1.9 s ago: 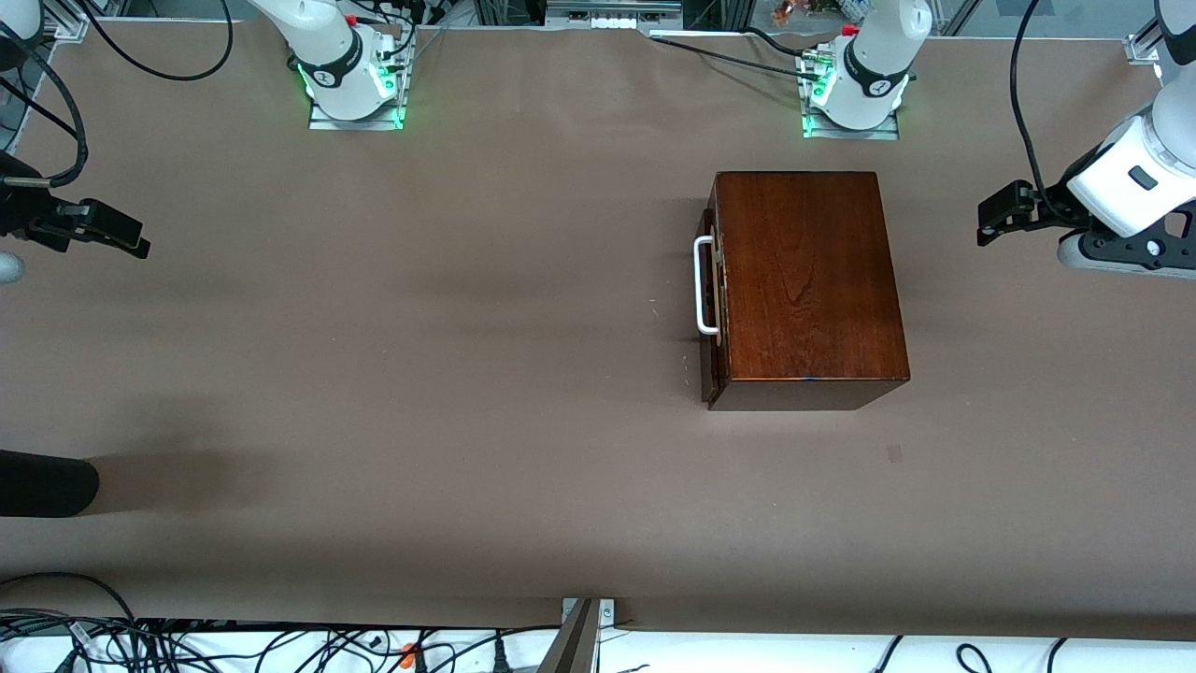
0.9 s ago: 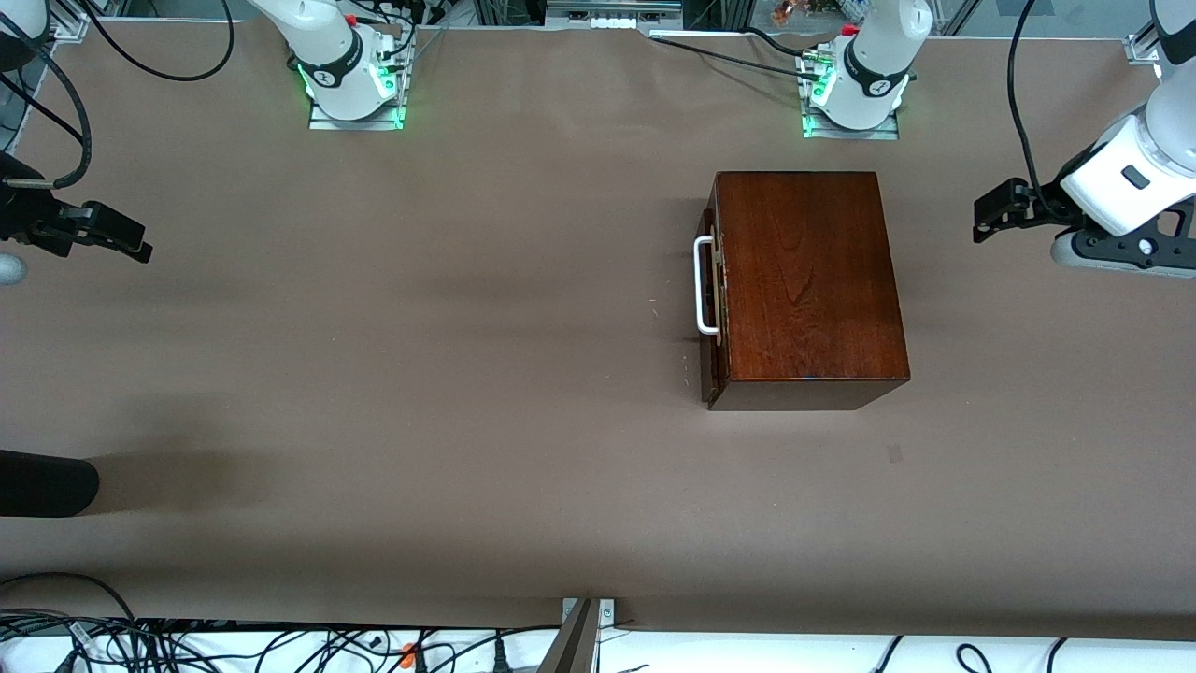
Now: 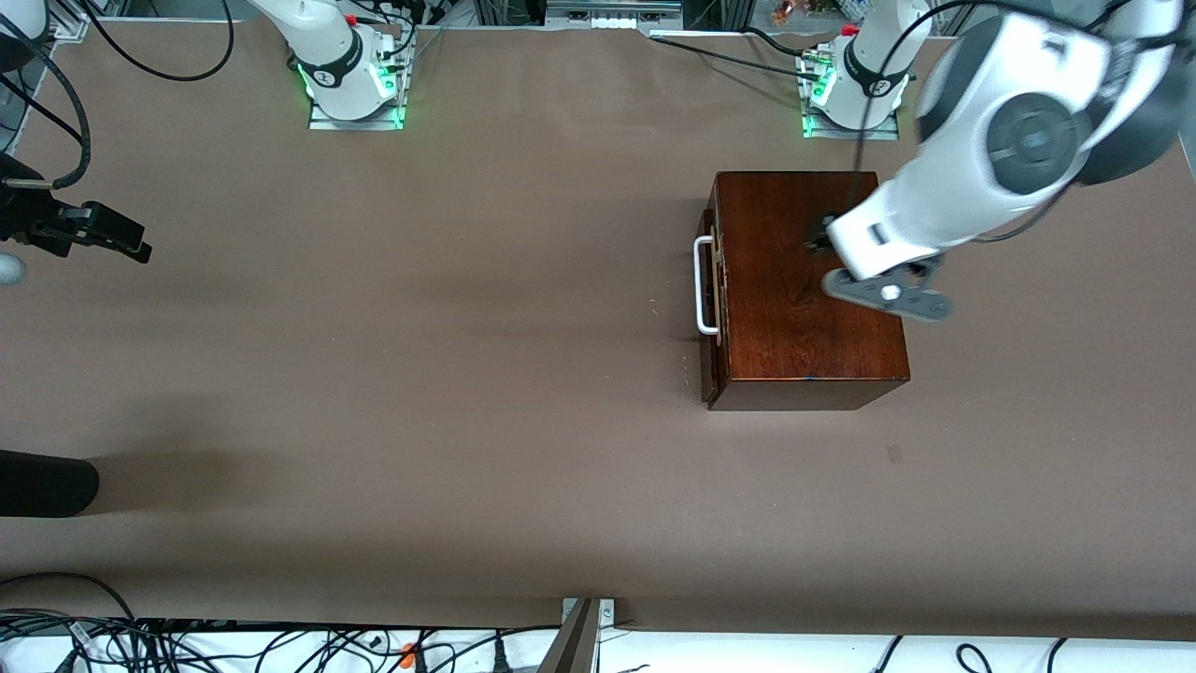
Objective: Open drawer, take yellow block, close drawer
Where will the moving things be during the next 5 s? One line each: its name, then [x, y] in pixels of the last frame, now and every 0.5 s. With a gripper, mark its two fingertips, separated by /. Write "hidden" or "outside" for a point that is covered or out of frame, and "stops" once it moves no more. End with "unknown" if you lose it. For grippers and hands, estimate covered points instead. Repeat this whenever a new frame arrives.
wooden drawer with white handle: [785, 286] [785, 286] [785, 286] [785, 286] [785, 286] [784, 286] [778, 286] [767, 286] [755, 286] [741, 286] [721, 286]
yellow block: hidden hidden hidden hidden hidden hidden hidden hidden [717, 260] [703, 260] [684, 260]
robot's left gripper: [813, 250]/[877, 268] [684, 258]/[743, 273] [652, 267]/[705, 276] [656, 280]/[708, 284] [652, 284]/[703, 286] [653, 290]/[703, 292] [643, 290]/[693, 291] [623, 293]/[674, 292] [621, 294]/[671, 292] [600, 294]/[651, 292] [579, 289]/[631, 288]

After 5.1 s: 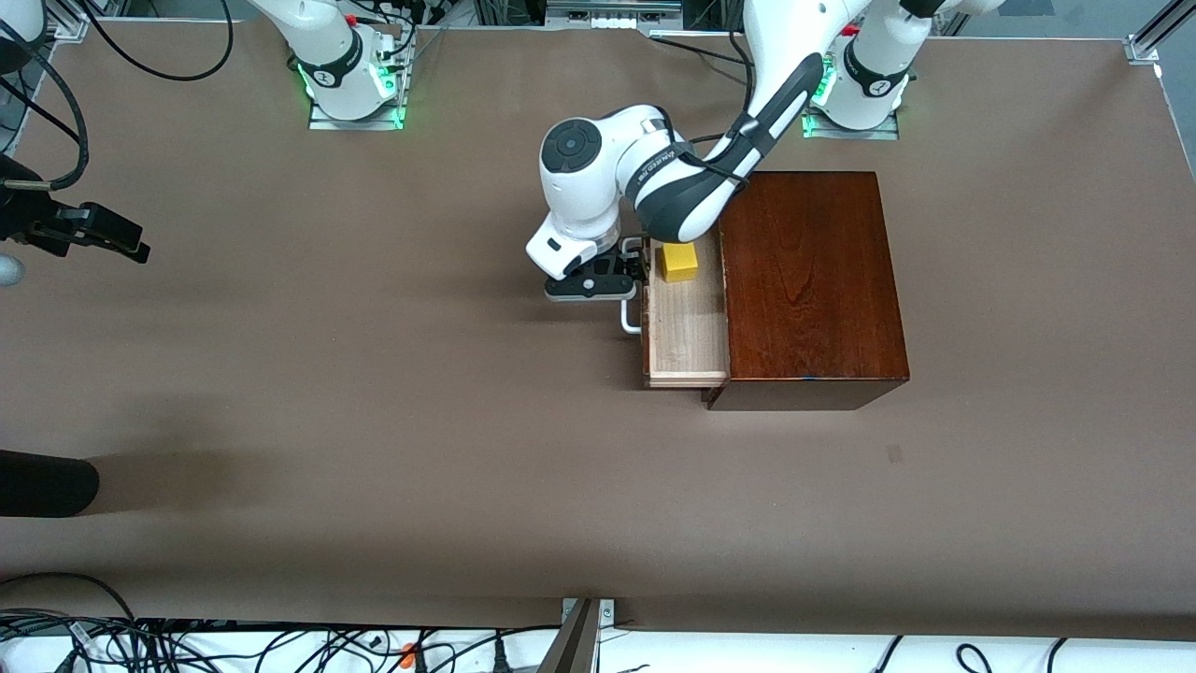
yellow block: [678, 260] [678, 260] [678, 260] [678, 260] [678, 260] [678, 260] [678, 260] [678, 260] [680, 258] [672, 257] [567, 277]
robot's left gripper: [574, 287]/[626, 286] [585, 255]/[642, 248] [714, 233]/[784, 235] [845, 237]/[918, 251] [923, 220]/[997, 239] [944, 220]/[1020, 232] [981, 228]/[1057, 233] [981, 227]/[1058, 233] [978, 214]/[1055, 218] [967, 207]/[1043, 212] [961, 205]/[1036, 211]
robot's right gripper: [69, 250]/[143, 256] [70, 250]/[143, 256] [155, 231]/[215, 259] [364, 214]/[399, 265] [552, 197]/[561, 253] [669, 183]/[671, 236] [678, 213]/[681, 261] [675, 221]/[680, 267] [677, 235]/[682, 276] [687, 235]/[691, 262] [626, 224]/[636, 255]

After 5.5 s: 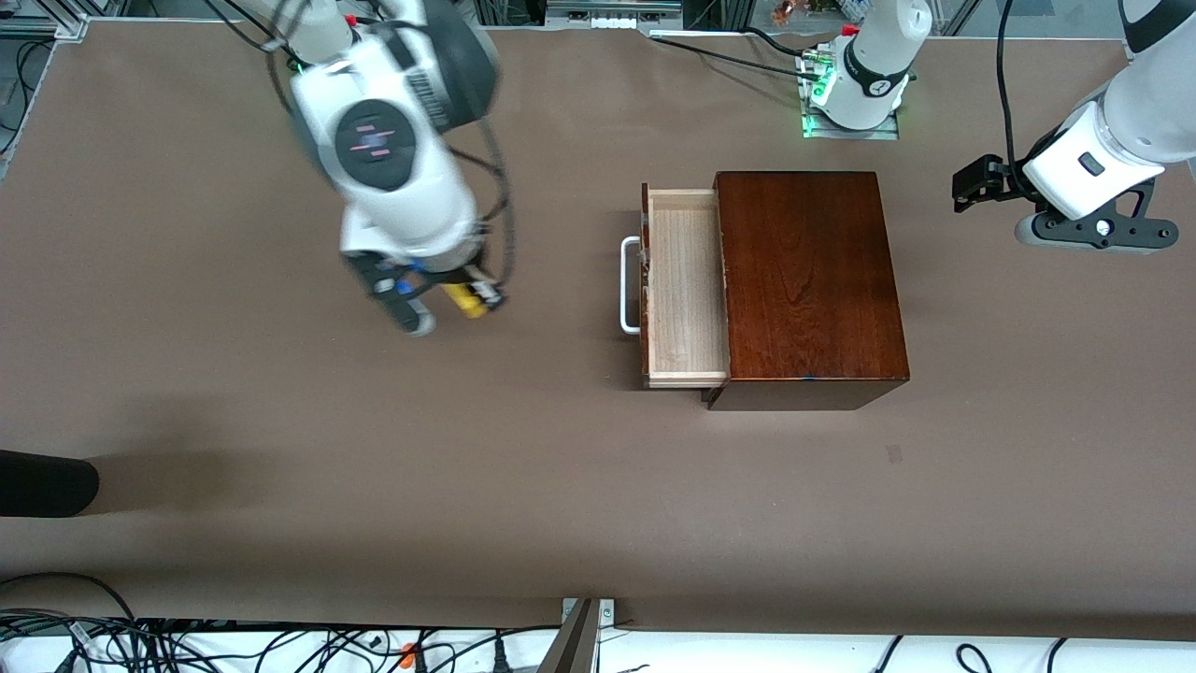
wooden drawer with white handle: [716, 286] [716, 286] [716, 286] [716, 286] [716, 286] [716, 286] [718, 286] [733, 286] [761, 286] [771, 286] [772, 286]
yellow block: [469, 295] [336, 277] [245, 270] [215, 269] [213, 267] [225, 273] stops
robot's left gripper: [961, 204]/[1036, 210] [960, 202]/[1035, 208] [929, 191]/[1003, 202] [774, 199]/[832, 230] [657, 239]/[683, 294] [591, 255]/[595, 305] [599, 253]/[596, 302] [621, 259]/[611, 308] [668, 268]/[659, 320] [678, 274]/[670, 326] [681, 275]/[672, 326]
robot's right gripper: [464, 272]/[488, 299] [322, 267]/[352, 282] [220, 262]/[248, 265] [200, 264]/[229, 264] [197, 263]/[225, 262] [210, 270]/[236, 267] [188, 293]/[234, 289] [171, 321]/[220, 320] [158, 327]/[213, 327] [135, 298]/[200, 298] [106, 266]/[179, 270]

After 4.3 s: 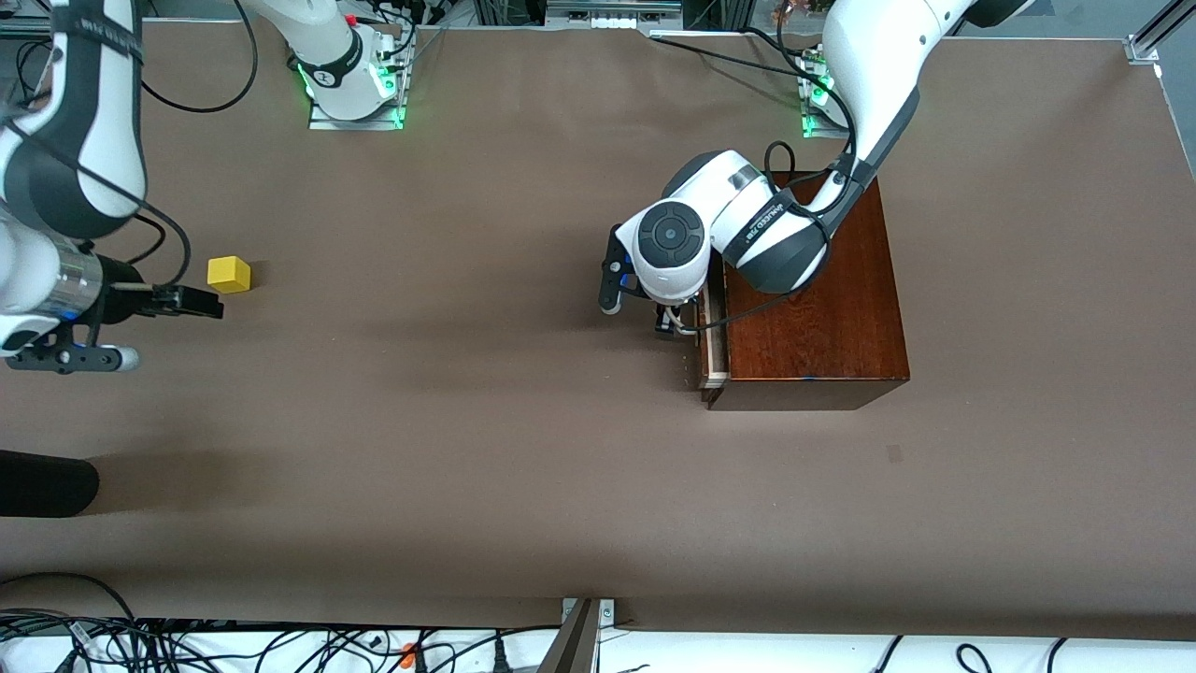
robot's left gripper: [676, 273]/[668, 325] [680, 275]/[672, 326] [684, 274]/[675, 326] [692, 274]/[684, 326] [697, 274]/[688, 326] [699, 274]/[691, 326] [677, 255]/[677, 312] [756, 262]/[775, 323] [861, 278]/[906, 335] [945, 262]/[1017, 287] [997, 247]/[1075, 249]
robot's right gripper: [155, 308]/[217, 309] [114, 277]/[186, 280] [105, 248]/[179, 253] [87, 227]/[161, 232] [74, 223]/[149, 230] stops

